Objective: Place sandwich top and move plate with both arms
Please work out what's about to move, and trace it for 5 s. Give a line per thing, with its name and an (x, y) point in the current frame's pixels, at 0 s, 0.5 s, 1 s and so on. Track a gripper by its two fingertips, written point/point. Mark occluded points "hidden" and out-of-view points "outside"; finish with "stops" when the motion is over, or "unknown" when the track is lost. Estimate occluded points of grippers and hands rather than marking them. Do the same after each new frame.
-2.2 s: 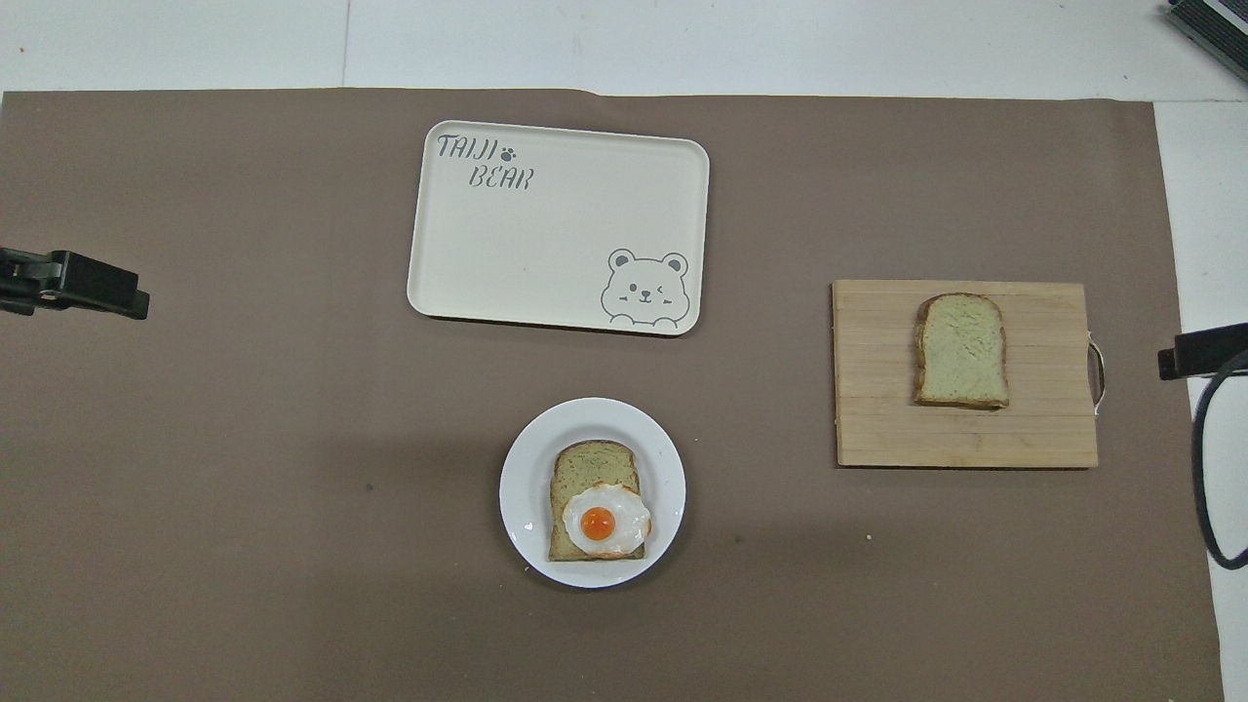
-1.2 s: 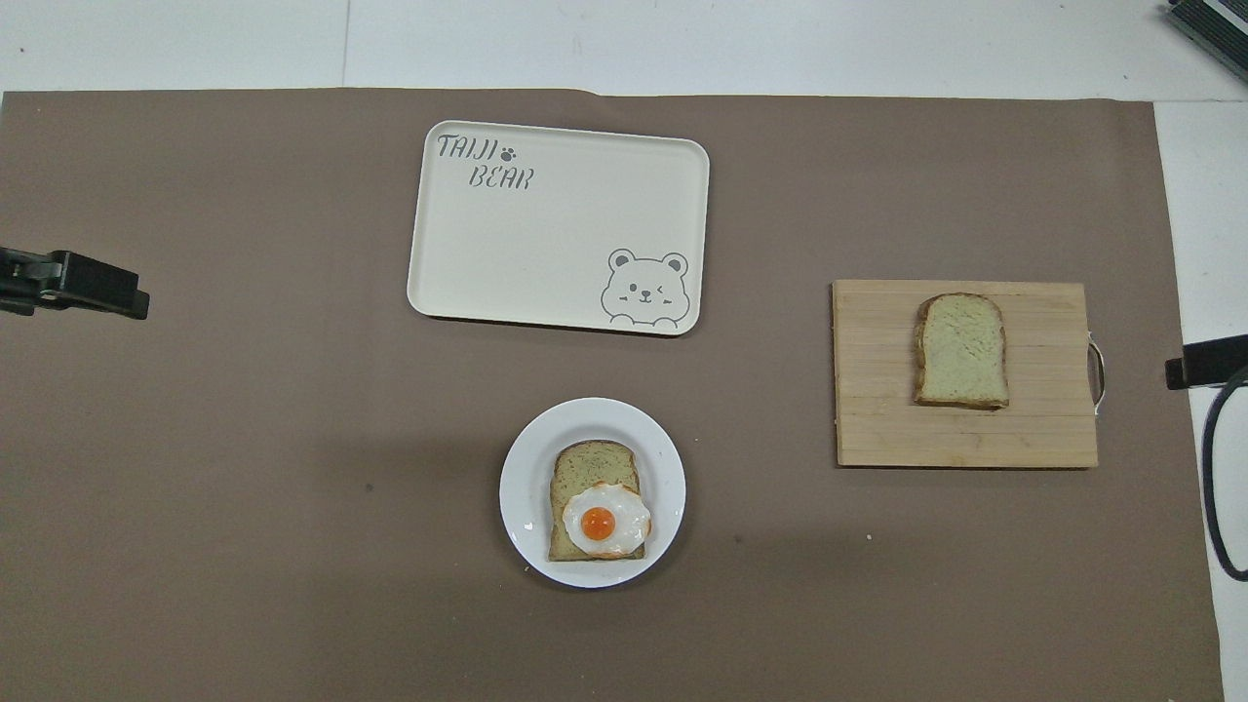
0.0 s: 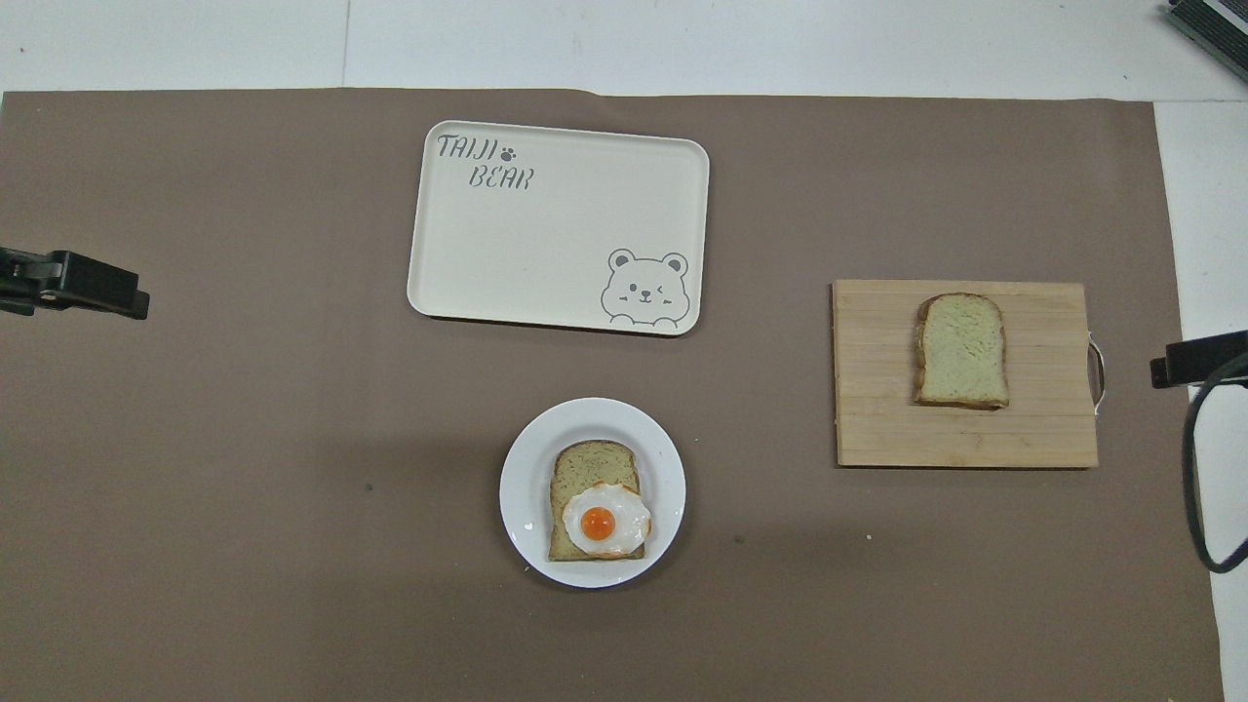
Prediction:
robot's right gripper: outside/(1163, 373) outside/(1163, 365) outside/(1158, 369) (1209, 360)/(1107, 354) (1102, 308)/(1022, 313) (1056, 316)/(989, 312) (1041, 339)/(980, 337) (1027, 344)/(973, 343) (997, 343)/(983, 343) (992, 339)/(988, 339) (991, 322)/(986, 322)

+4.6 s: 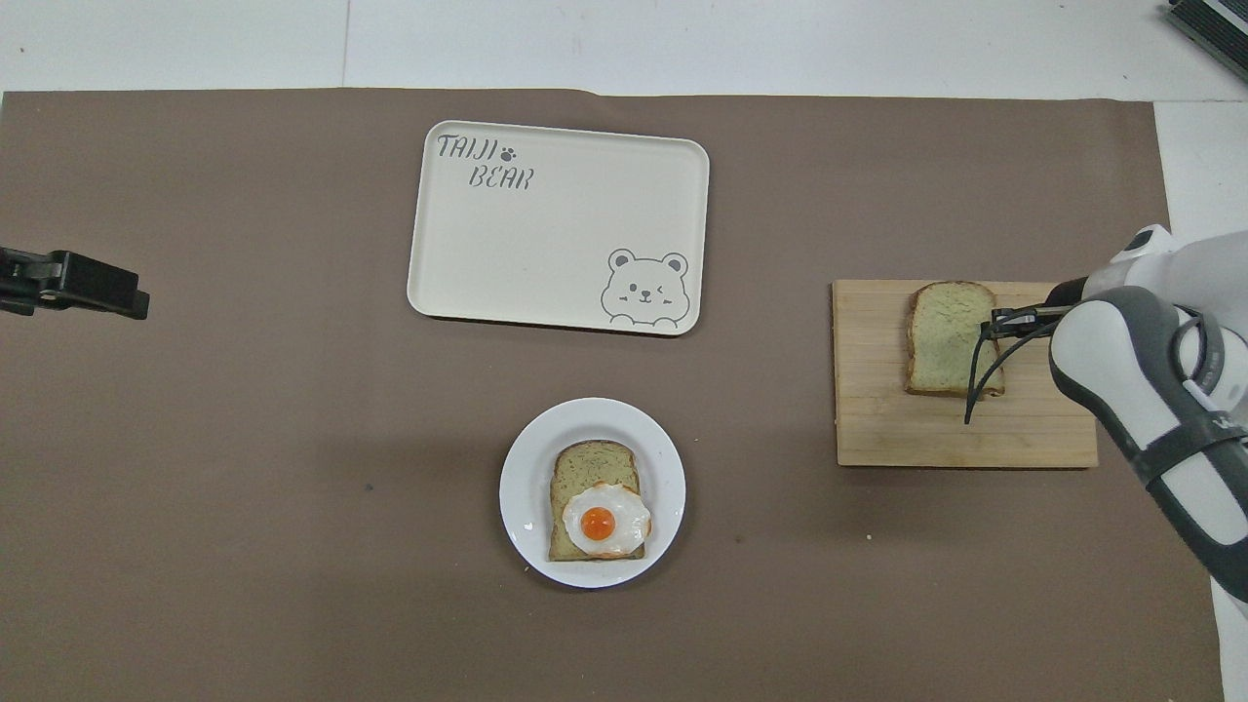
plain bread slice: (955, 339) (957, 338) (938, 346) (874, 360) (804, 382) (674, 449) (622, 484) (603, 490) (587, 493) stops
robot's left gripper: (135, 306)/(28, 304) (135, 306)/(28, 304) (135, 306)/(28, 304) (135, 306)/(28, 304) (135, 306)/(28, 304) (135, 306)/(28, 304) (135, 306)/(28, 304) (135, 306)/(28, 304) (135, 306)/(28, 304) (175, 331)/(70, 324) (315, 383)/(229, 367)
robot's right gripper: (990, 331)/(985, 331) (995, 326)/(990, 326) (978, 333)/(974, 333) (933, 339)/(927, 339) (843, 362)/(837, 363) (715, 430)/(710, 431) (657, 468)/(651, 469) (623, 477)/(618, 478) (648, 470)/(606, 472) (734, 406)/(664, 410) (851, 393)/(773, 392)

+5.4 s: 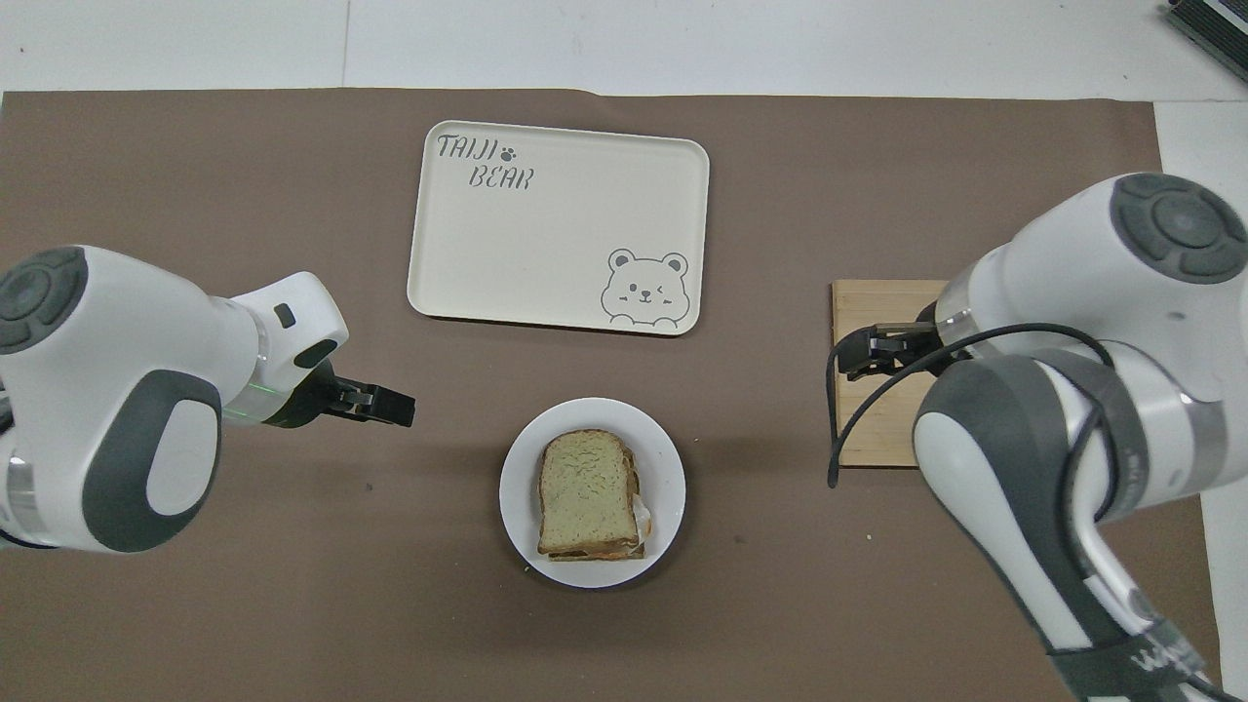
plain bread slice: (587, 493) (587, 493) (587, 493) (587, 493) (597, 493) (594, 489) (572, 454) (546, 380) (555, 306) (573, 251) (588, 245)
round white plate: (593, 491) (593, 491) (593, 491) (593, 492) (597, 493) (592, 490) (568, 458) (543, 386) (552, 313) (569, 258) (584, 250)
bread slice with fried egg: (597, 501) (597, 501) (597, 501) (597, 501) (601, 503) (594, 500) (570, 468) (545, 397) (553, 324) (569, 270) (586, 262)
robot's left gripper: (414, 416)/(342, 406) (497, 448)/(435, 439) (521, 472)/(465, 465) (539, 498)/(495, 493) (544, 508)/(531, 507) (544, 502)/(539, 502) (506, 473)/(502, 474) (483, 399)/(480, 400) (480, 307)/(476, 308) (507, 268)/(503, 270) (531, 264)/(527, 265)
robot's right gripper: (943, 372)/(859, 369) (1114, 355)/(1020, 347) (1219, 341)/(1105, 337) (1234, 344)/(1116, 343) outside/(1147, 375) outside/(1142, 387) outside/(1151, 385) stops

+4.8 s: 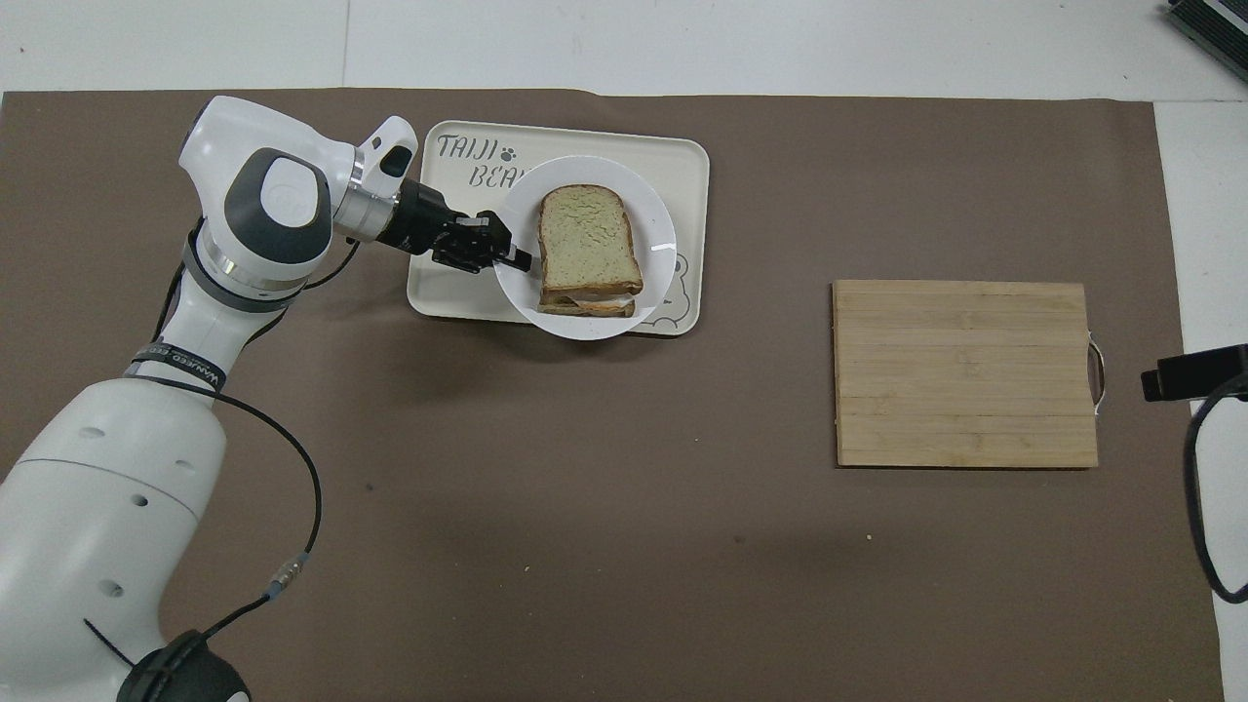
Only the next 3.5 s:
robot's left gripper: (527, 261)/(524, 263) (526, 269)/(522, 270) (501, 241)/(469, 256) (419, 200)/(361, 200) (286, 185)/(204, 168) (228, 218)/(131, 205) (159, 279)/(53, 271) (138, 386)/(22, 380)

